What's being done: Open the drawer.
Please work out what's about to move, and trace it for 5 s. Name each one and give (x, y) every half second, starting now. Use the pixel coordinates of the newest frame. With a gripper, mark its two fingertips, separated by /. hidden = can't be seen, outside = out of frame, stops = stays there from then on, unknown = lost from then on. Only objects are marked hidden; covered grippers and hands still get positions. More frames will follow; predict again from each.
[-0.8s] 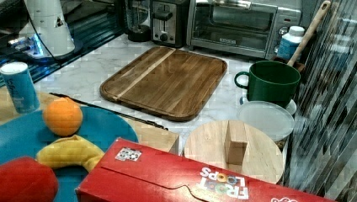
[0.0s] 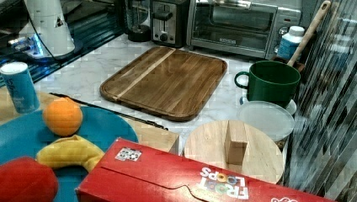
black robot gripper: outside outside (130, 41)/(155, 35) (123, 56)/(147, 48) (115, 71)/(140, 61) (113, 93)/(136, 80) (110, 112)/(133, 98) (102, 116)/(125, 104) (96, 118)/(121, 107) (94, 116)/(122, 105) (104, 113)/(133, 104)

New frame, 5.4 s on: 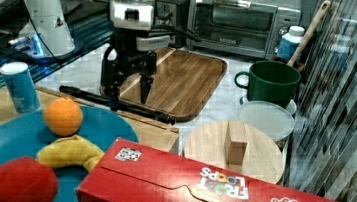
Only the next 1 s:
wooden drawer with black handle: (83, 142) (106, 117) (121, 102)
black robot gripper: (114, 111)/(143, 103) (141, 92)/(164, 86) (157, 79)/(177, 75)

